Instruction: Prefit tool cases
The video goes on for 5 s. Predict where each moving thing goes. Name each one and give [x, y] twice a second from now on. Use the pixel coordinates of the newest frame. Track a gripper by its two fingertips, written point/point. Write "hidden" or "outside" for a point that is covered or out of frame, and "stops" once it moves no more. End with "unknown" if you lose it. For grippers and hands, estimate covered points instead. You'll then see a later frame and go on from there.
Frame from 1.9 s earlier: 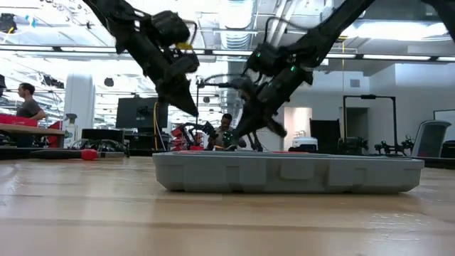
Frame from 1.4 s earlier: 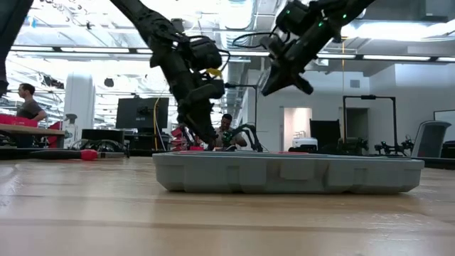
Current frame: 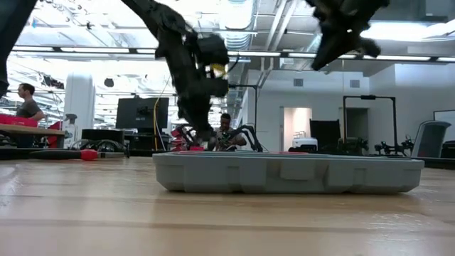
grey plastic tool case: [288, 172] [288, 172] [289, 173] [280, 172] [278, 172] [276, 171] [276, 171] [276, 171] [276, 171] [276, 171] [272, 171]
black tape roll: [205, 136] [207, 129] [206, 150] [200, 151] stops
left gripper: [204, 137]/[212, 134] [202, 131]/[209, 128] [201, 151]/[210, 149] [196, 152]/[203, 151] [199, 144]/[207, 144] [203, 137]/[212, 137] [212, 131]/[220, 131] [226, 136]/[231, 132] [207, 119]/[210, 114] [206, 137]/[210, 133] [220, 150]/[224, 146]
right gripper: [316, 71]/[311, 67] [349, 90]/[343, 85] [355, 92]/[349, 87] [358, 92]/[351, 87] [357, 92]/[351, 87] [356, 92]/[350, 87] [349, 90]/[342, 84] [341, 98]/[334, 91] [334, 101]/[328, 93] [328, 103]/[321, 97] [328, 117]/[322, 111]

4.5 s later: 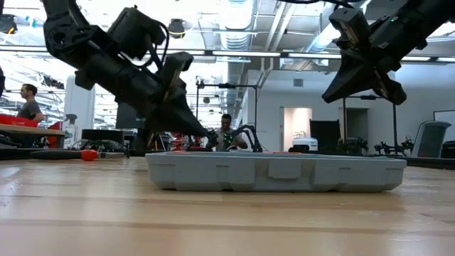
grey plastic tool case: [276, 171] [272, 171] [272, 171] [271, 171] [269, 173] [269, 174] [269, 174] [269, 174] [294, 176] [319, 178] [323, 178]
black tape roll: [199, 151] [199, 151] [199, 151] [199, 147] [199, 128] [197, 138] [196, 150] [196, 150] hidden hidden hidden
left gripper: [206, 137]/[210, 133] [220, 150]/[224, 146] [189, 143]/[193, 140] [185, 143]/[189, 140] [184, 142]/[188, 138] [183, 140]/[188, 136] [178, 139]/[183, 135] [168, 150]/[176, 146] [187, 156]/[194, 153] [204, 154]/[210, 150] [206, 153]/[212, 148]
right gripper: [328, 103]/[321, 97] [328, 117]/[322, 111] [282, 102]/[277, 95] [222, 122]/[217, 115] [213, 122]/[208, 116] [219, 137]/[213, 131] [225, 147]/[217, 137] [224, 147]/[213, 136] [232, 153]/[221, 146] [260, 155]/[249, 148] [279, 156]/[268, 148]

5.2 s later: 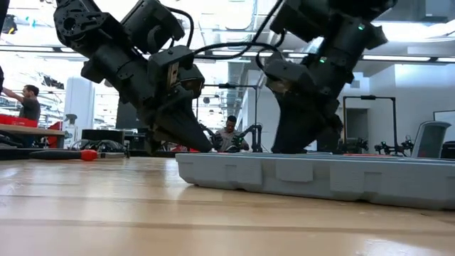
grey plastic tool case: [323, 178] [364, 175] [370, 176] [373, 176] [371, 178] stops
black tape roll: hidden [289, 149] [297, 150] [299, 151] [305, 150] [312, 149] [308, 150] [302, 151] stops
left gripper: [206, 153]/[213, 148] [268, 159]/[274, 154] [277, 166]/[284, 159] [274, 171]/[282, 164] [272, 173]/[278, 167] [269, 176]/[274, 170] [269, 176]/[274, 171] [269, 176]/[274, 171] [272, 173]/[277, 168] [280, 162]/[285, 157] [285, 153]/[290, 148]
right gripper: [282, 158]/[272, 151] [321, 158]/[308, 149] [317, 153]/[305, 143] [304, 151]/[294, 144] [314, 151]/[303, 143] [323, 150]/[313, 142] [324, 153]/[312, 142] [323, 156]/[309, 144] [311, 151]/[299, 136] [304, 146]/[295, 129] [303, 150]/[293, 136]

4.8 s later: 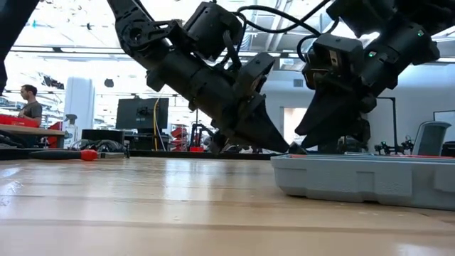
grey plastic tool case: [371, 181] [372, 181] [374, 182] [376, 183] [379, 184] stops
left gripper: [285, 153]/[290, 148] [285, 153]/[290, 148] [284, 154]/[289, 149] [281, 156]/[286, 152] [277, 158]/[282, 154] [275, 159]/[281, 155] [277, 155]/[282, 150] [292, 132]/[297, 125] [289, 129]/[294, 123] [286, 127]/[291, 121] [293, 125]/[299, 118]
right gripper: [304, 147]/[295, 132] [302, 153]/[291, 143] [301, 158]/[289, 152] [304, 159]/[293, 152] [307, 159]/[296, 153] [315, 151]/[302, 137] [323, 144]/[315, 134] [342, 124]/[331, 114] [330, 130]/[320, 119] [317, 137]/[309, 124] [317, 145]/[308, 134]

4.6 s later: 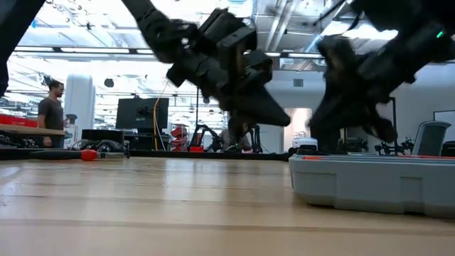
grey plastic tool case: [380, 185] [382, 185] [384, 186] [385, 186] [385, 186] [369, 185] [369, 185] [372, 186] [361, 186] [343, 187] [324, 188]
left gripper: [286, 127]/[291, 120] [295, 124]/[300, 118] [305, 122]/[310, 115] [314, 132]/[318, 127] [312, 159]/[318, 154] [284, 131]/[289, 126] [282, 143]/[287, 139] [287, 157]/[293, 153] [288, 157]/[294, 153] [287, 157]/[292, 152] [283, 155]/[289, 151]
right gripper: [315, 138]/[307, 125] [317, 147]/[308, 136] [319, 156]/[308, 148] [321, 149]/[312, 136] [343, 161]/[333, 153] [321, 144]/[315, 135] [316, 138]/[309, 131] [306, 153]/[296, 146] [311, 145]/[303, 138] [310, 141]/[303, 134] [309, 140]/[302, 132]

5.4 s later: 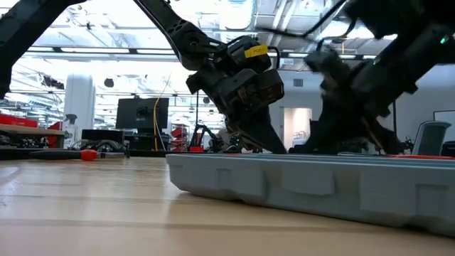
grey plastic tool case: [322, 188] [319, 188] [319, 188] [313, 188] [292, 187] [272, 185] [264, 186] [266, 180] [267, 174] stops
left gripper: [282, 156]/[287, 151] [245, 144]/[252, 142] [209, 161]/[227, 154] [206, 161]/[225, 155] [197, 160]/[215, 156] [178, 160]/[192, 156] [147, 161]/[162, 156] [160, 160]/[172, 156] [148, 147]/[156, 143] [128, 138]/[134, 134] [115, 139]/[120, 137]
right gripper: [307, 154]/[298, 149] [367, 117]/[360, 109] outside outside [407, 169]/[393, 161] [359, 164]/[345, 156] [367, 164]/[355, 156] [337, 161]/[325, 153] [329, 153]/[319, 146] [326, 147]/[318, 140] [325, 148]/[317, 140]

